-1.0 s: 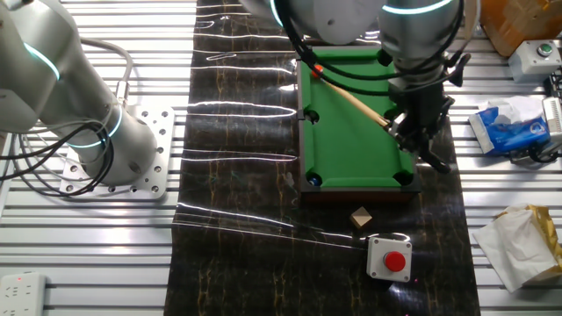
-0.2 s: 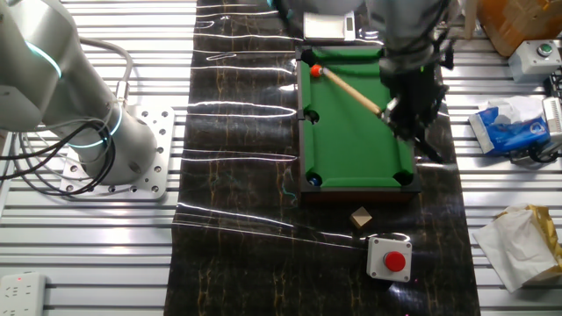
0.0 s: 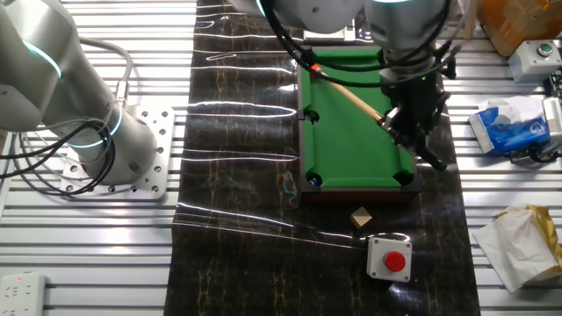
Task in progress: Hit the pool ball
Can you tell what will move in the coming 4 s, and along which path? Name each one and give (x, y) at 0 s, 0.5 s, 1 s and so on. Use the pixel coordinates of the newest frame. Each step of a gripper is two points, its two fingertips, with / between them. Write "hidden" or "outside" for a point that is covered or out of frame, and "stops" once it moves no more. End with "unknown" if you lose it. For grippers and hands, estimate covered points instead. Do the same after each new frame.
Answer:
wooden pool cue with black handle: (381, 120) (375, 122) (373, 119) (373, 112) (376, 110) stops
gripper: (412, 151)/(419, 146) (404, 155)/(411, 150) (402, 147)/(409, 143) (401, 143)/(408, 139) (401, 144)/(408, 139) (399, 145)/(407, 142) (395, 152)/(403, 149) (391, 156)/(399, 153) (391, 157)/(399, 154)

